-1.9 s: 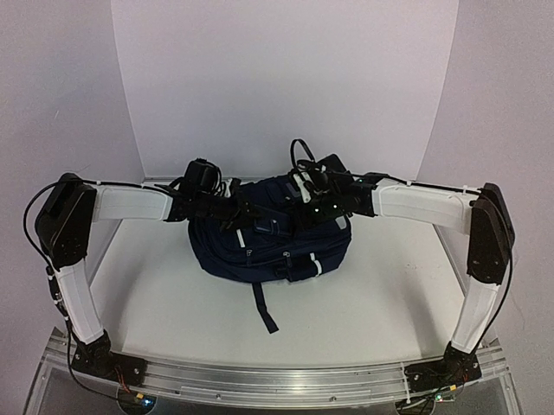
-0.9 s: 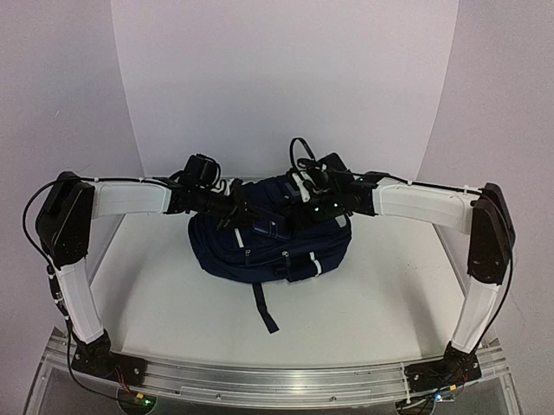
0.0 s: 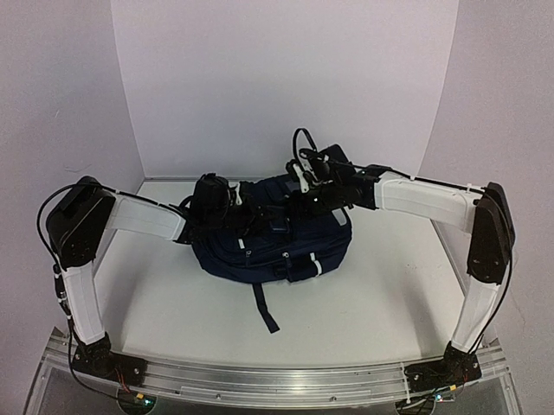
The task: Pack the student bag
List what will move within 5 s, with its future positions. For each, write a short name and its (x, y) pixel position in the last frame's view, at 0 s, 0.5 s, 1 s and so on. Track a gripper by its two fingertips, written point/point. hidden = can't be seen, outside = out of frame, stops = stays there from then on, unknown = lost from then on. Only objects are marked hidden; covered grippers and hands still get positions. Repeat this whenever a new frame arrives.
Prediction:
navy backpack: (271, 229) (274, 227) (274, 227) (274, 227) (273, 227) (270, 228) (264, 231) (259, 233) stops
small navy wallet: (273, 220) (276, 222) (278, 223) (279, 225) (287, 224) (288, 225) (285, 227) hidden hidden hidden hidden
left gripper: (271, 217)/(268, 224) (276, 214)/(272, 223) (276, 216)/(272, 224) (274, 219)/(272, 225) (283, 214)/(280, 220) (283, 213)/(281, 218) (276, 214)/(273, 219) (269, 214)/(266, 219) (280, 214)/(277, 219) (273, 206)/(270, 211) (261, 197)/(259, 201)
right gripper: (284, 206)/(287, 211) (283, 206)/(286, 211) (296, 200)/(299, 207) (316, 192)/(319, 203) (321, 197)/(322, 210) (323, 201)/(322, 218) (320, 206)/(317, 226) (315, 210)/(311, 232) stops

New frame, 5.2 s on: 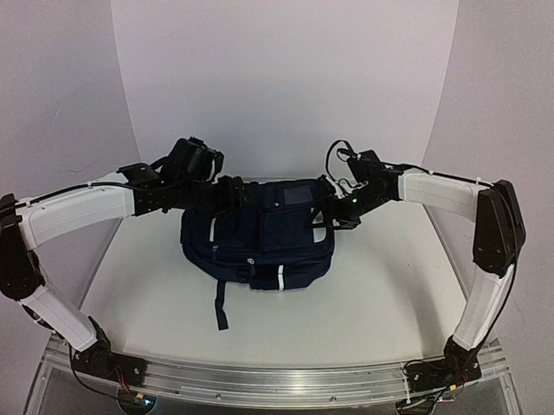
navy backpack: (259, 233) (255, 234) (253, 234) (253, 234) (253, 234) (253, 234) (255, 231) (274, 234) (277, 235) (281, 237) (285, 240)
left gripper: (255, 193)/(254, 197) (245, 210)/(243, 215) (247, 220)/(244, 225) (264, 221)/(261, 227) (279, 215)/(276, 221) (221, 180)/(218, 183) (219, 208)/(216, 212) (261, 234)/(258, 238) (222, 174)/(219, 177) (248, 222)/(244, 227) (267, 247)/(263, 252)
right gripper: (313, 205)/(309, 227) (308, 206)/(304, 228) (305, 207)/(300, 229) (305, 207)/(300, 229) (305, 208)/(301, 231) (306, 220)/(303, 242) (310, 214)/(310, 234) (318, 182)/(321, 190) (338, 199)/(340, 205) (328, 237)/(332, 245) (328, 225)/(332, 233)

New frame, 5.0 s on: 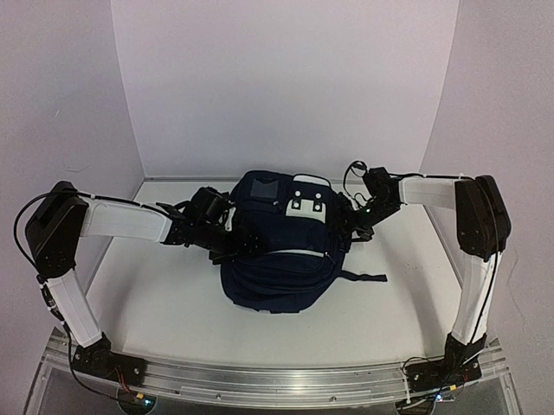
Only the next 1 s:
left gripper: (267, 247)/(263, 252) (265, 250)/(261, 255) (218, 182)/(216, 186)
right gripper: (328, 225)/(332, 233) (332, 209)/(336, 216) (343, 172)/(346, 177)

